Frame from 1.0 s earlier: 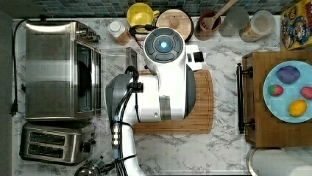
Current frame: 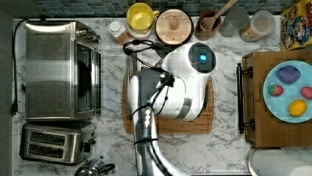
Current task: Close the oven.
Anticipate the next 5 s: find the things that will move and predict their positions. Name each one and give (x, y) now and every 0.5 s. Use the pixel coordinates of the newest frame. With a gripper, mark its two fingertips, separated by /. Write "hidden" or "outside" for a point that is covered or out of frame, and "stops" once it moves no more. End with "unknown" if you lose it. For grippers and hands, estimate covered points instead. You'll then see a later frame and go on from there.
glass toaster oven door: (118, 82) (118, 82) (118, 82) (118, 82) (118, 82) (118, 82) (118, 82) (118, 82) (115, 81) (111, 81) (103, 80)
gripper: (155, 77)/(151, 76) (155, 82)/(151, 82) (151, 86)/(147, 86) (150, 82)/(147, 81) (143, 83)/(140, 83) (139, 88)/(136, 88) (138, 87)/(135, 87) (138, 88)/(135, 88) (131, 86)/(128, 86) (126, 82)/(121, 82) (113, 80)/(109, 80)

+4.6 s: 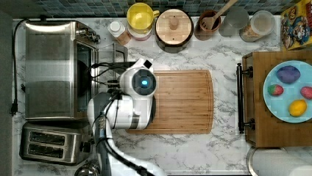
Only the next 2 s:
glass toaster oven door: (110, 81) (101, 80) (94, 80) (90, 80) (85, 80)
gripper: (124, 81)/(119, 82) (110, 79)/(106, 79) (90, 79)/(86, 79) (77, 77)/(73, 77) (73, 72)/(67, 72)

